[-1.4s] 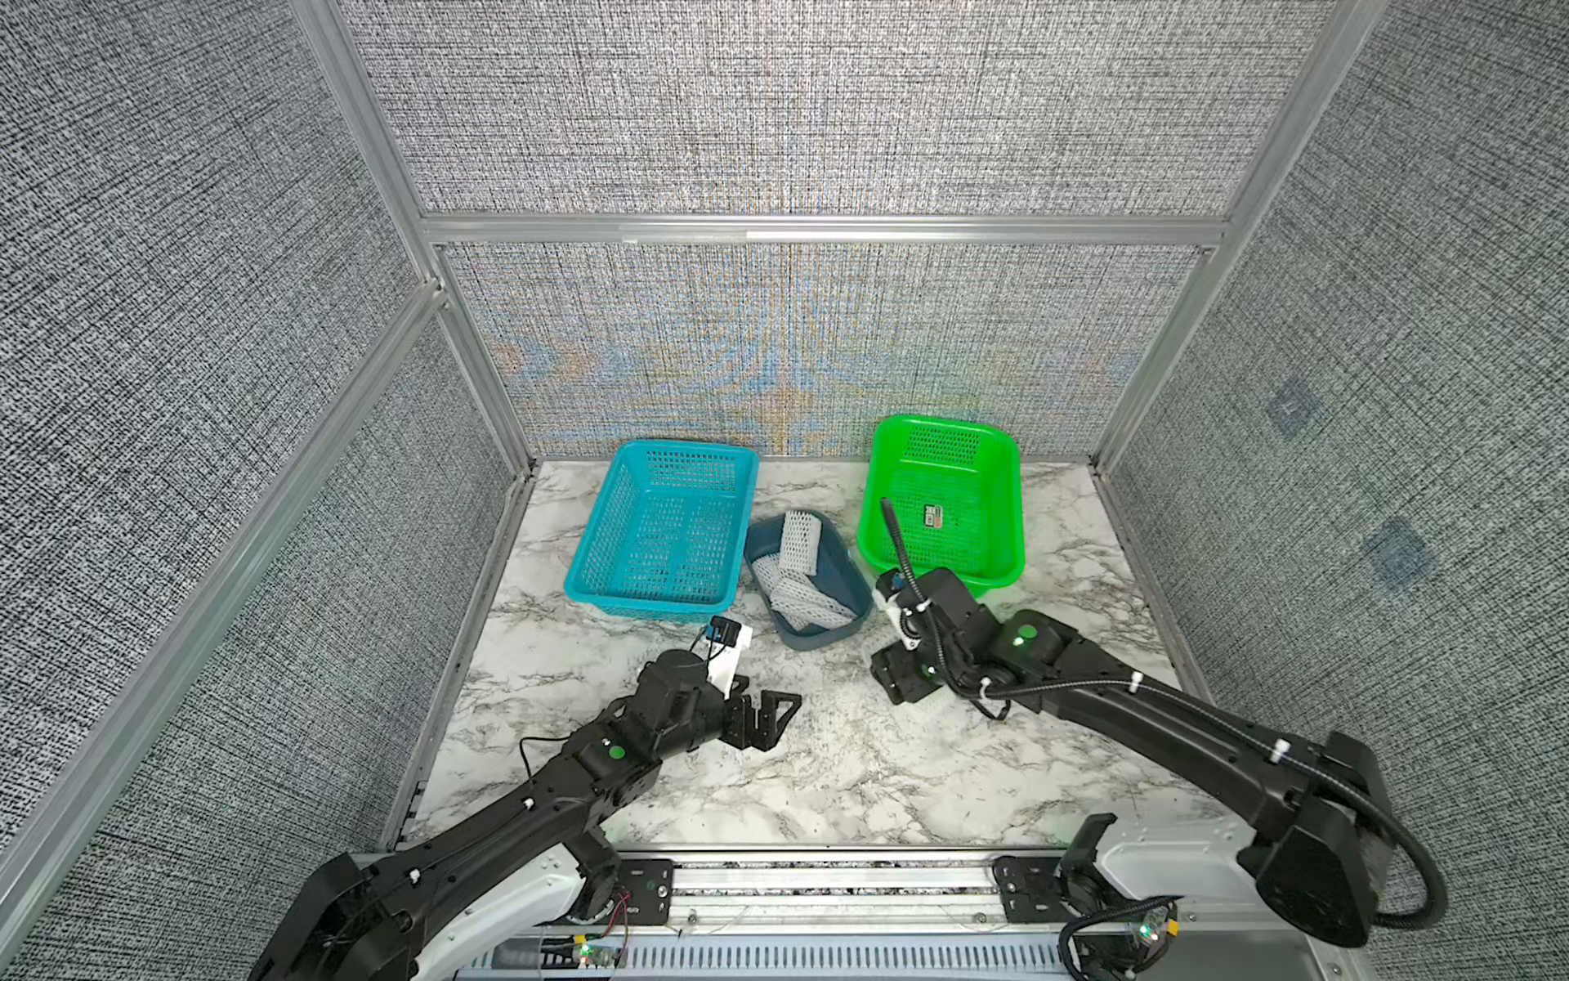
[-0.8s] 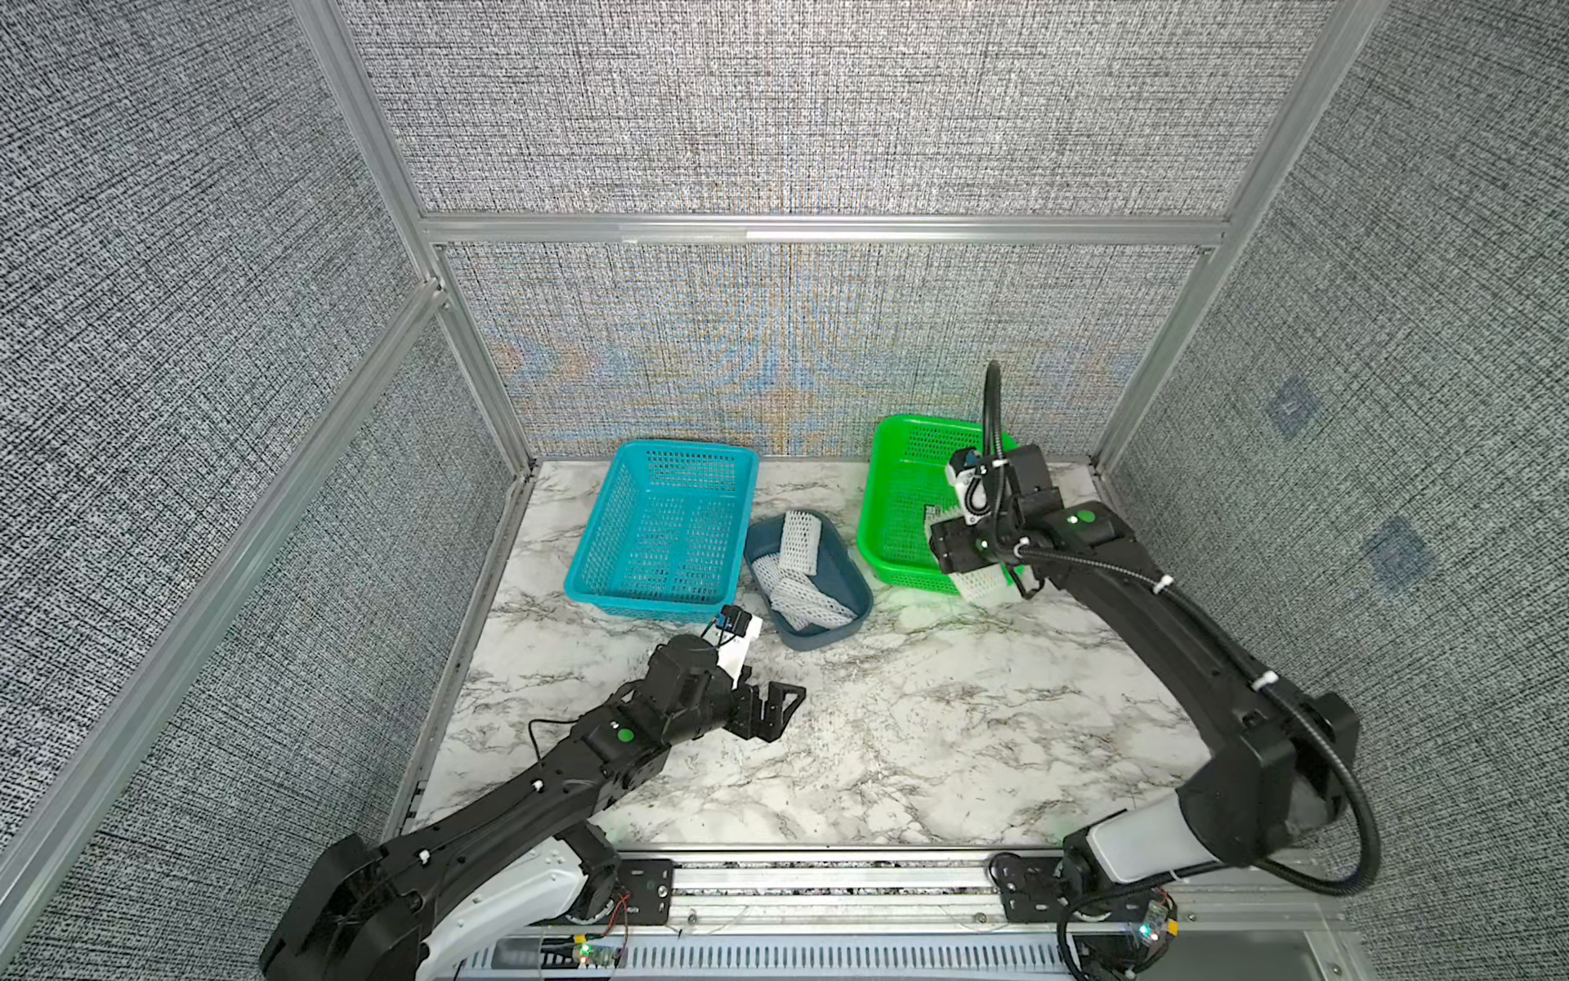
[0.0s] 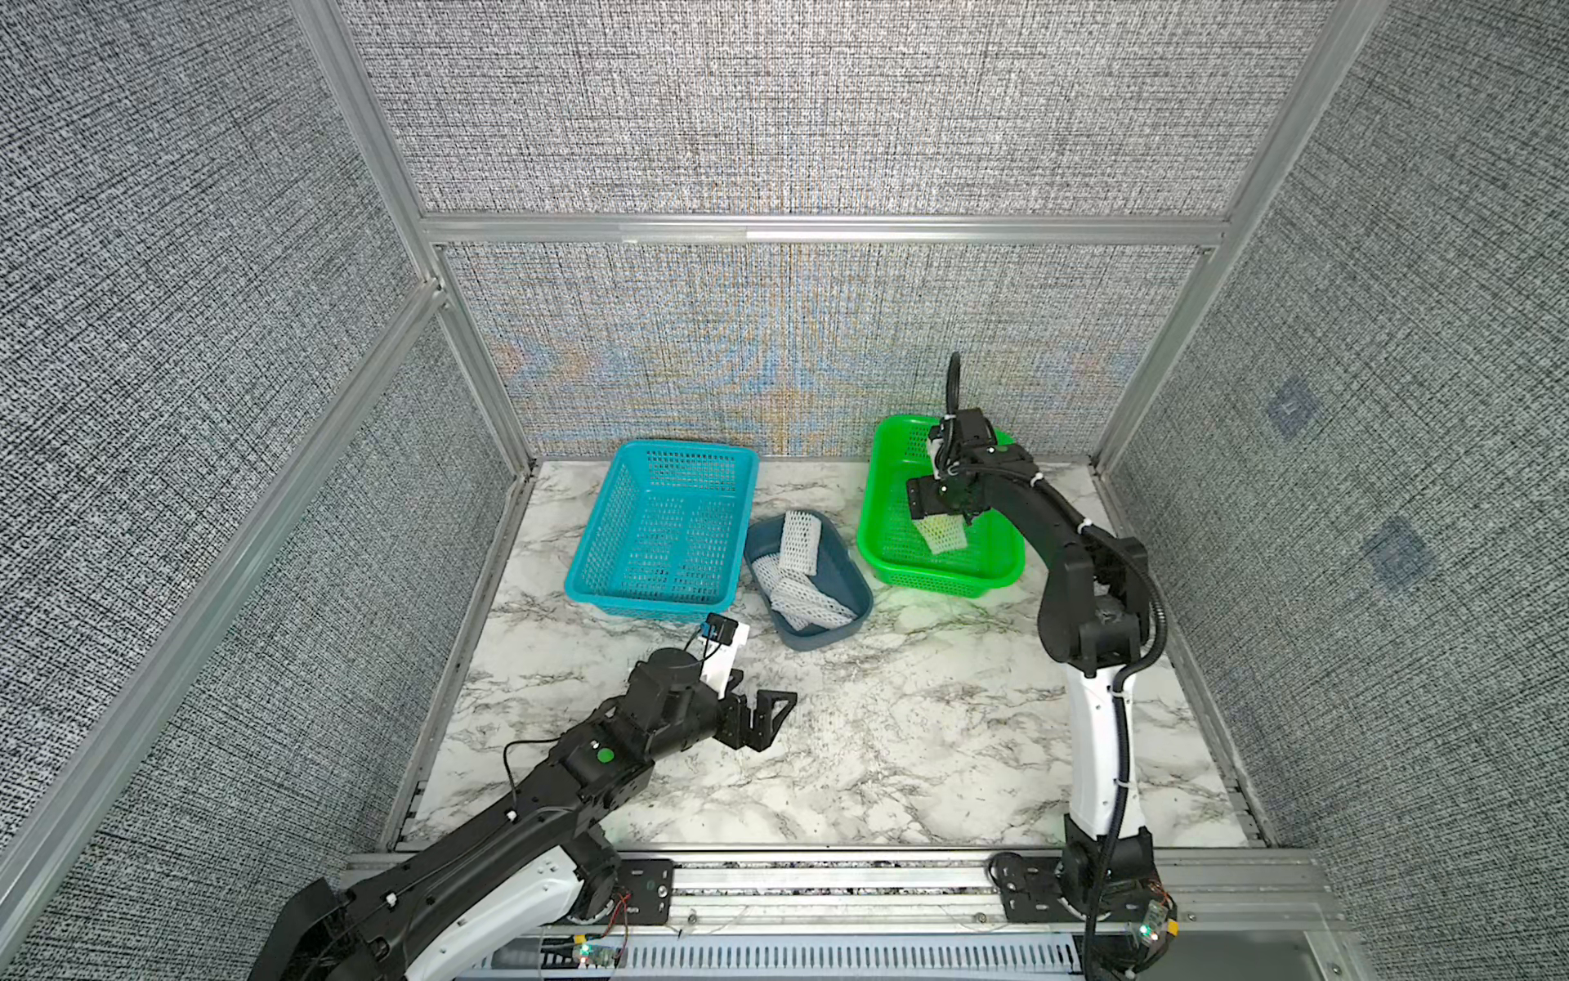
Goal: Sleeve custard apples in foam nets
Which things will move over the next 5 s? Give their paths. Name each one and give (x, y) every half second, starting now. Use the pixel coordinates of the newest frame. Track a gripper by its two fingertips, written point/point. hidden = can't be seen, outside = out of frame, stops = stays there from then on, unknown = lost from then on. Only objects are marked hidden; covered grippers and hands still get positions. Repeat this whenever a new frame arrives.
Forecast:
left gripper: (765, 748)/(797, 697) (765, 748)/(797, 698) (765, 748)/(797, 699) (765, 748)/(797, 698) (765, 746)/(797, 695) (763, 746)/(795, 694) (757, 726)/(783, 671) (624, 648)/(713, 627) (567, 617)/(673, 612) (548, 637)/(647, 626) (538, 654)/(627, 638)
right gripper: (914, 513)/(959, 515) (913, 511)/(957, 513) (912, 503)/(956, 505) (919, 498)/(957, 500) (923, 494)/(955, 495) (918, 487)/(950, 487) (929, 517)/(943, 544) (975, 607)/(981, 642) (976, 640)/(983, 676) (963, 641)/(1024, 634) (1006, 613)/(1086, 611)

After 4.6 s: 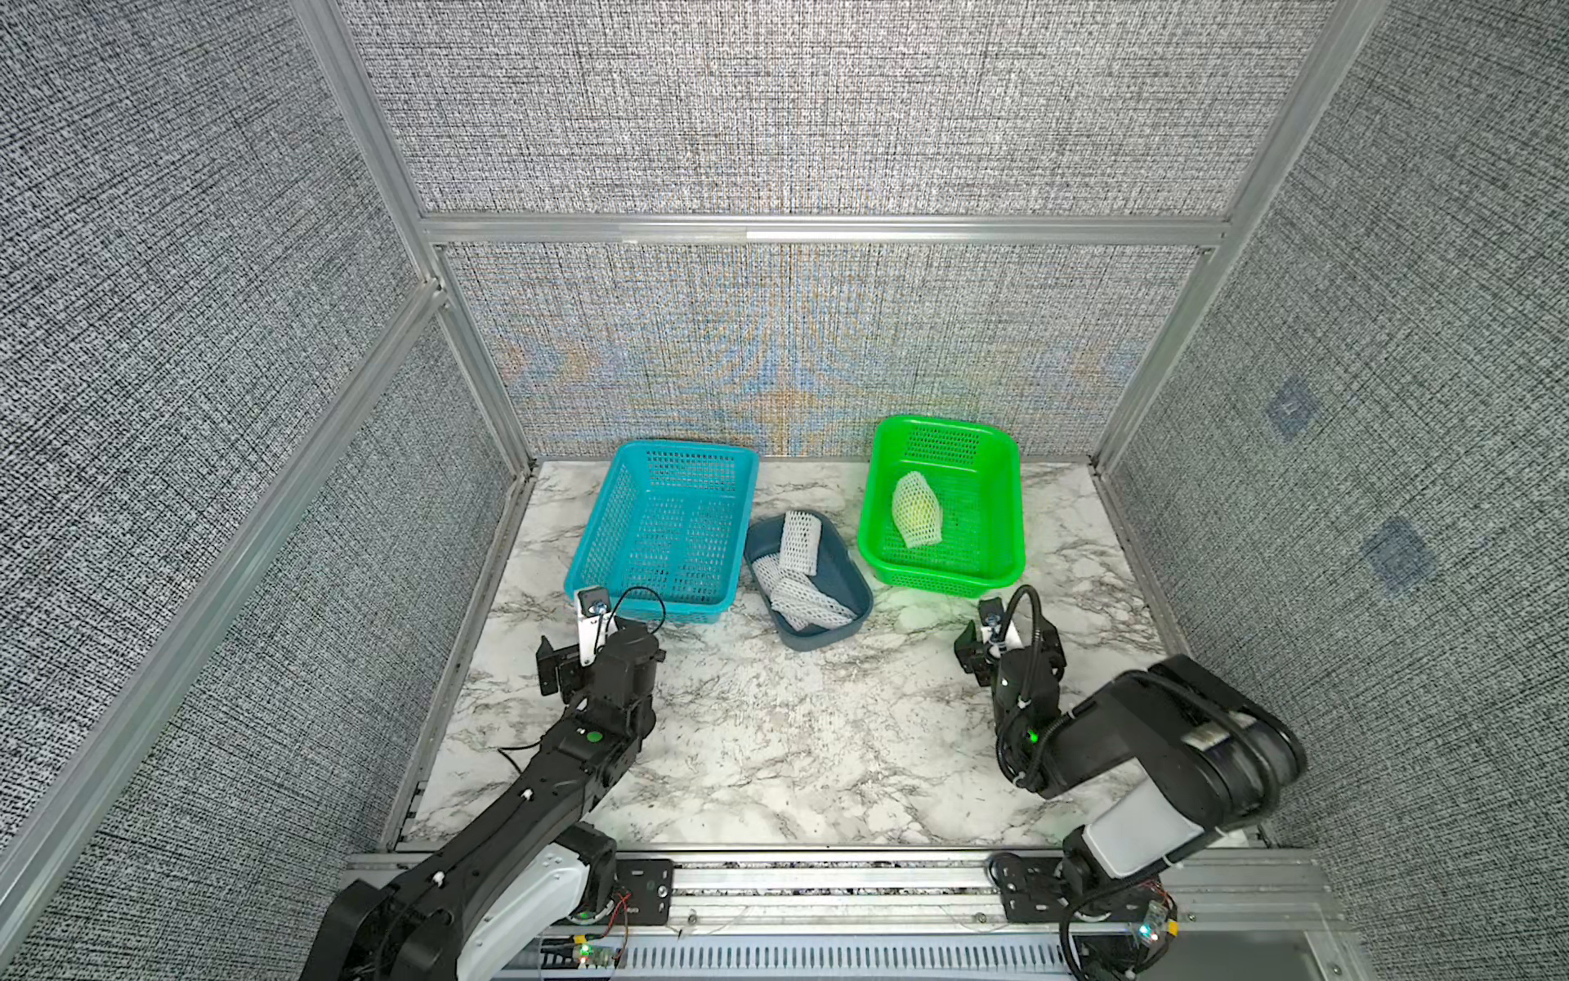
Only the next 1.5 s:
left gripper: (544, 643)/(642, 630) (537, 657)/(623, 640) (538, 631)/(622, 614) (539, 604)/(620, 589)
right gripper: (961, 640)/(1035, 623) (1017, 606)/(1098, 608) stops

